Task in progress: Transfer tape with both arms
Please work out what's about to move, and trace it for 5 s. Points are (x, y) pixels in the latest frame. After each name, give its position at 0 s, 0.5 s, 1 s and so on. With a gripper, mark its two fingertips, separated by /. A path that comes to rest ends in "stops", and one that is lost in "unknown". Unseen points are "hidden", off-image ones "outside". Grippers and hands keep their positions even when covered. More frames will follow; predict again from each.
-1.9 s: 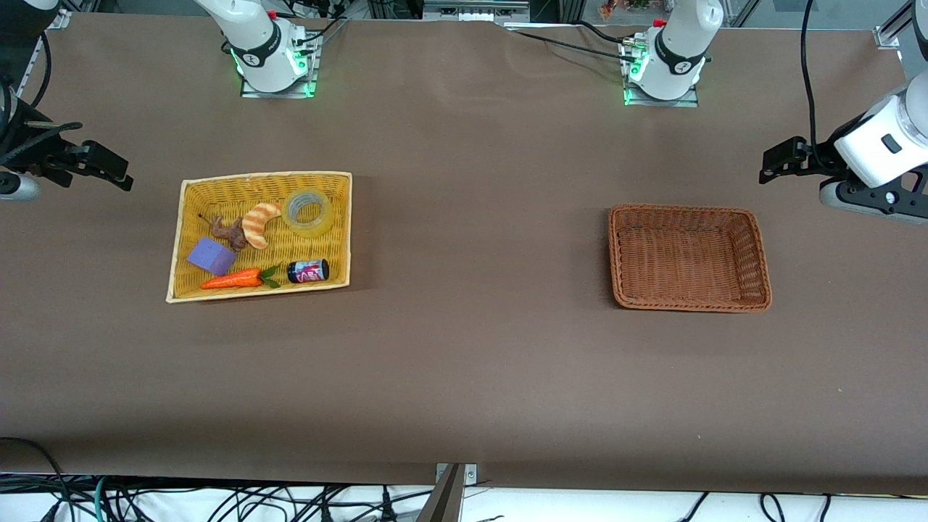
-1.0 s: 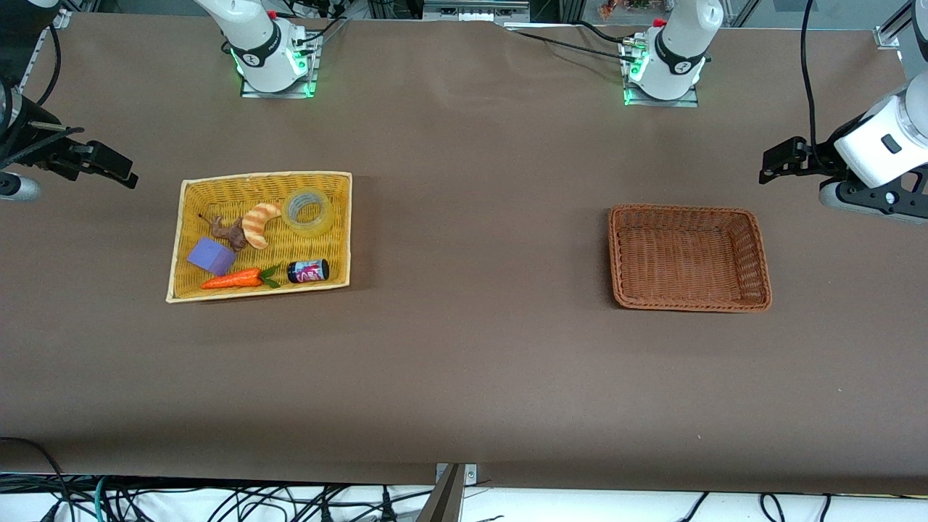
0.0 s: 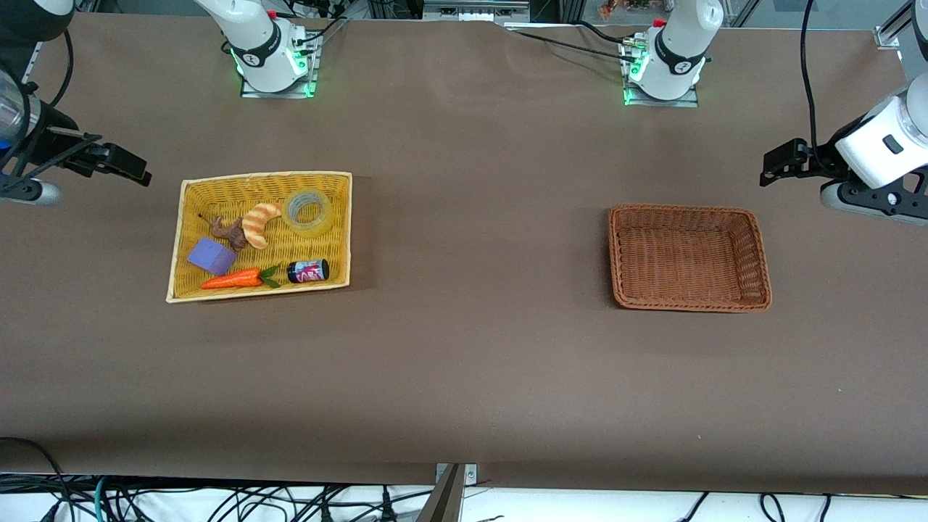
yellowish tape roll: (307, 212) (307, 212) (307, 212) (307, 212) (309, 213) (312, 213) (315, 210) (453, 223) (504, 245) stops
robot's left gripper: (764, 180)/(819, 192) (764, 181)/(819, 192) (764, 181)/(819, 192) (764, 181)/(819, 192) (764, 181)/(819, 192) (764, 181)/(819, 192) (758, 184)/(813, 196) (761, 184)/(817, 197) (743, 214)/(794, 226) (729, 252)/(775, 256) (601, 256)/(643, 255)
robot's right gripper: (95, 172)/(147, 181) (155, 182)/(206, 183) (228, 214)/(271, 205) (270, 226)/(306, 214) (283, 229)/(309, 220) (291, 228)/(299, 226) (291, 222)/(300, 218) (423, 225)/(432, 224) (482, 243)/(495, 243) (439, 254)/(478, 258) (326, 260)/(372, 263)

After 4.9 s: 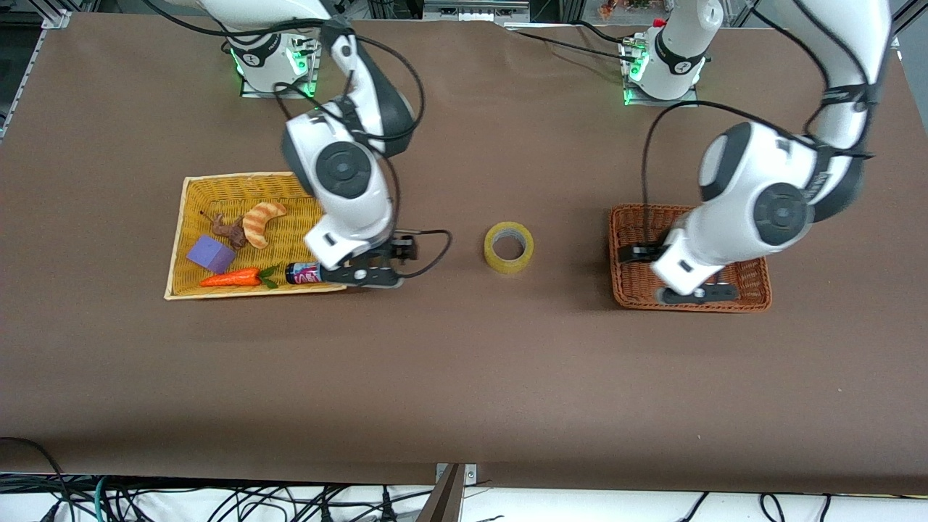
yellowish tape roll: (508, 246) (508, 246) (508, 246) (508, 246) (509, 246) (540, 243) (571, 239) (650, 251) (705, 260) (686, 264) (679, 262)
robot's left gripper: (620, 257)/(663, 255) (531, 248)/(571, 247) (514, 237)/(553, 237) (513, 242)/(550, 242) (511, 247)/(544, 246) (519, 245)/(527, 244) (556, 233)/(566, 233) (676, 255)/(687, 257) (721, 264)/(731, 266) (700, 266)/(709, 268) (693, 265)/(702, 267)
robot's right gripper: (350, 258)/(396, 261) (214, 255)/(266, 261) (92, 220)/(149, 221) (104, 179)/(158, 179) (94, 183)/(149, 182) stops

